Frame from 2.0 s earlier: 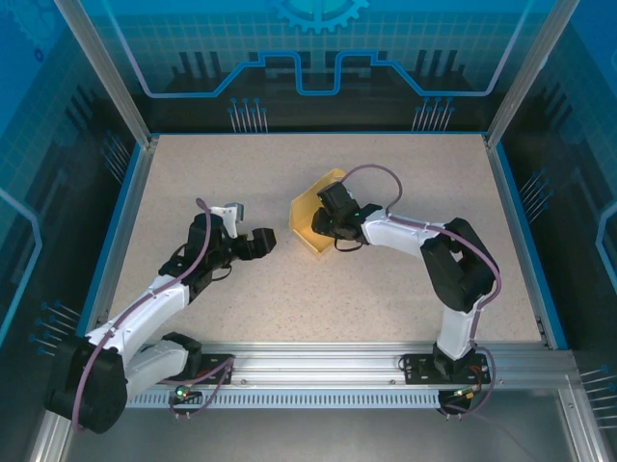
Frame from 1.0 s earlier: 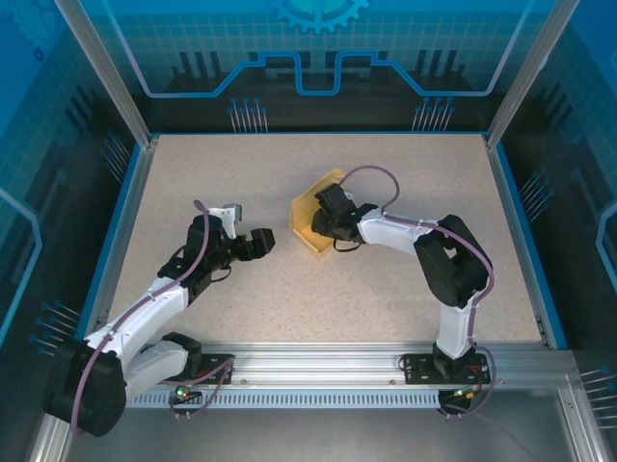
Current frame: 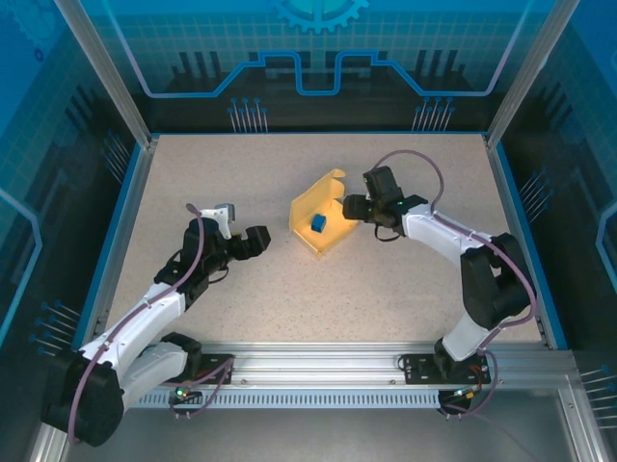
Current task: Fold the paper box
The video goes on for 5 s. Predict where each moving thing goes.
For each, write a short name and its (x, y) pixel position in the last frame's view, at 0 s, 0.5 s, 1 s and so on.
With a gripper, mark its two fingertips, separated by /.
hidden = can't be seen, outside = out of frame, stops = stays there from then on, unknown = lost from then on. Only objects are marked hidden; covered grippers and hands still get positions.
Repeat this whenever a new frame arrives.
robot's left gripper: (240, 234)/(266, 230) (240, 235)/(267, 231) (245, 234)/(270, 228) (251, 227)/(275, 224) (262, 214)/(281, 216) (273, 206)/(281, 207) (277, 207)/(281, 208) (281, 209)/(281, 209) (280, 209)/(283, 209) (275, 206)/(287, 209) (271, 208)/(287, 212)
robot's right gripper: (349, 208)/(371, 210) (337, 220)/(357, 220) (326, 236)/(344, 236) (336, 214)/(358, 208) (336, 201)/(352, 192) (335, 195)/(343, 189) (336, 197)/(341, 193) (338, 197)/(340, 195) (336, 203)/(346, 197) (342, 204)/(359, 199) (335, 218)/(350, 215)

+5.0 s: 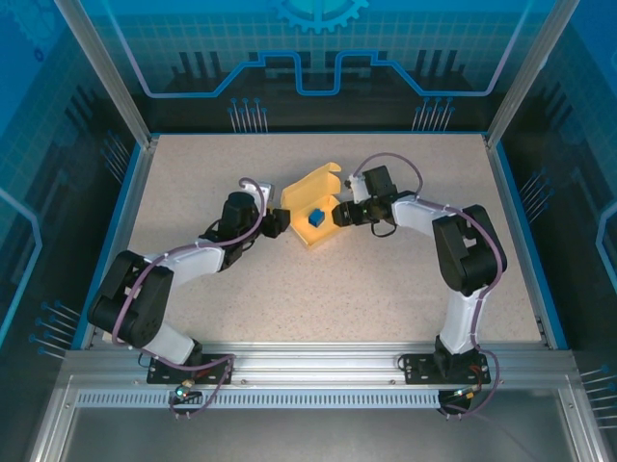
yellow paper box: (317, 208) (312, 213) (312, 213) (313, 212) (313, 212) (312, 210) (312, 210) (316, 211) (317, 215) (318, 221) (318, 228)
robot's left gripper: (271, 208)/(287, 212) (266, 208)/(284, 212) (270, 202)/(282, 206) (272, 203)/(281, 206) (275, 202)/(279, 203) (279, 201)/(279, 201) (279, 201)/(280, 201) (283, 202)/(283, 202) (284, 206)/(285, 206) (288, 219)/(288, 219) (290, 228)/(291, 228)
robot's right gripper: (335, 217)/(350, 214) (331, 228)/(348, 222) (333, 193)/(347, 185) (337, 194)/(343, 190) (339, 193)/(341, 192) (340, 193)/(340, 193) (339, 195)/(339, 195) (340, 191)/(340, 191) (339, 196)/(339, 196) (340, 204)/(340, 204) (344, 216)/(344, 216)

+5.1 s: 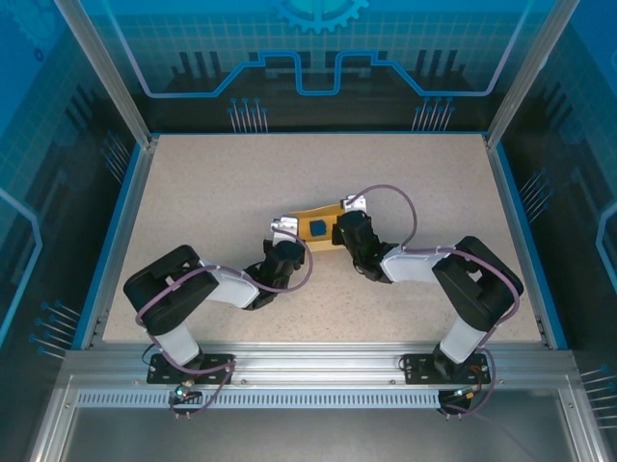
yellow paper box: (318, 229) (318, 231) (317, 232) (316, 233) (316, 234) (317, 234) (317, 235) (317, 236) (319, 239) (321, 244) (323, 244)
robot's left gripper: (290, 229)/(291, 229) (290, 230)/(292, 230) (285, 232)/(295, 234) (280, 233)/(296, 236) (267, 227)/(290, 231) (267, 191)/(292, 194) (300, 194)/(320, 199) (309, 206)/(326, 211) (313, 214)/(329, 218) (317, 226)/(333, 231) (317, 232)/(333, 237)
robot's right gripper: (344, 216)/(344, 216) (345, 219)/(345, 219) (344, 221)/(344, 221) (344, 222)/(344, 222) (344, 222)/(344, 222) (345, 223)/(345, 223) (345, 223)/(345, 223) (345, 224)/(345, 224) (347, 226)/(347, 226) (348, 234)/(350, 233) (350, 240)/(356, 239)

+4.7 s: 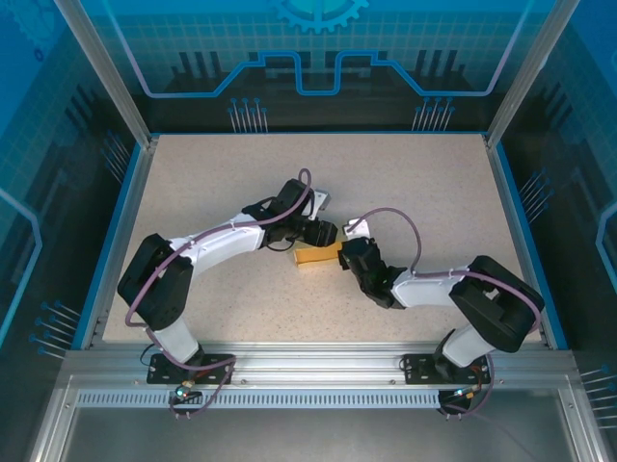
yellow paper box: (322, 244) (324, 244) (323, 244) (324, 245) (323, 248) (322, 247) (319, 245) (319, 244) (322, 250) (327, 254) (333, 257)
robot's left gripper: (317, 230)/(333, 235) (316, 233)/(332, 238) (315, 237)/(331, 242) (315, 239)/(331, 243) (313, 245)/(329, 249) (312, 244)/(330, 248) (302, 213)/(324, 218) (300, 210)/(321, 213) (305, 230)/(322, 232) (304, 253)/(320, 254) (308, 253)/(323, 253)
robot's right gripper: (349, 237)/(352, 236) (357, 244)/(365, 242) (360, 234)/(375, 230) (349, 231)/(363, 227) (346, 242)/(360, 239) (346, 241)/(360, 238) (342, 244)/(360, 236) (337, 260)/(355, 249) (338, 261)/(356, 251) (351, 257)/(369, 251) (352, 260)/(369, 259)

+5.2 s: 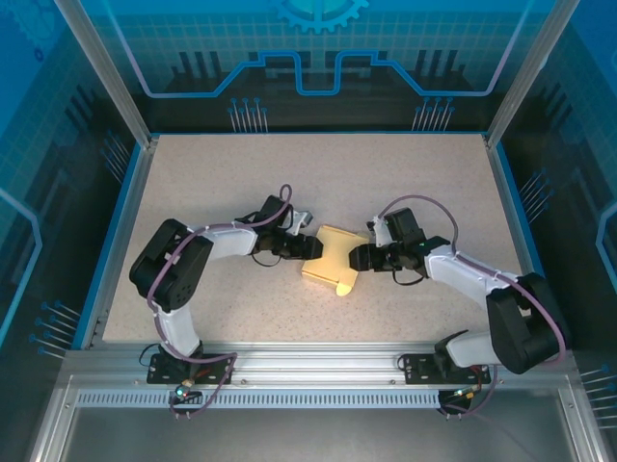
robot's right gripper: (351, 261)/(367, 261) (348, 261)/(361, 261) (353, 263)/(366, 264) (352, 261)/(358, 262) (353, 260)/(356, 260) (352, 260)/(356, 260) (350, 257)/(354, 258) (347, 254)/(349, 254) (345, 252)/(347, 252) (342, 247)/(344, 247) (339, 244)/(342, 244)

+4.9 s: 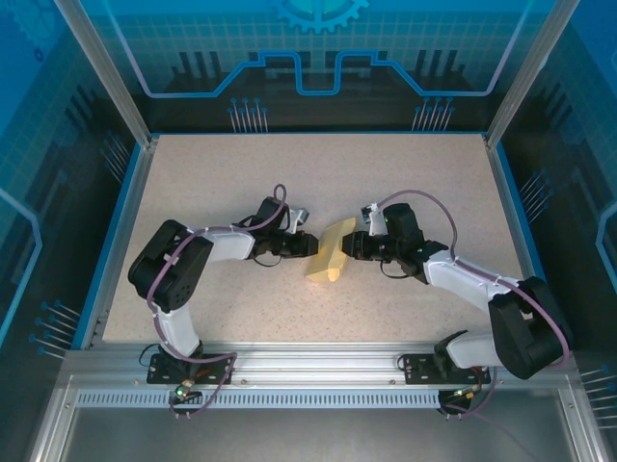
yellow paper box: (331, 251) (333, 252) (332, 252) (329, 252) (329, 252) (329, 251) (330, 251) (332, 250) (334, 248) (332, 242) (328, 234)
robot's left gripper: (313, 251)/(319, 250) (313, 256)/(321, 255) (310, 255)/(321, 254) (292, 249)/(308, 250) (302, 253)/(322, 266) (312, 258)/(334, 276) (317, 256)/(332, 268) (318, 256)/(329, 264) (319, 257)/(328, 264) (314, 247)/(323, 255) (309, 238)/(315, 248)
robot's right gripper: (340, 244)/(343, 245) (337, 244)/(341, 244) (331, 243)/(336, 243) (325, 242)/(330, 242) (323, 241)/(328, 241) (323, 241)/(328, 241) (323, 240)/(329, 240) (322, 239)/(332, 238) (336, 227)/(353, 225) (355, 207)/(374, 203) (359, 200)/(373, 189)

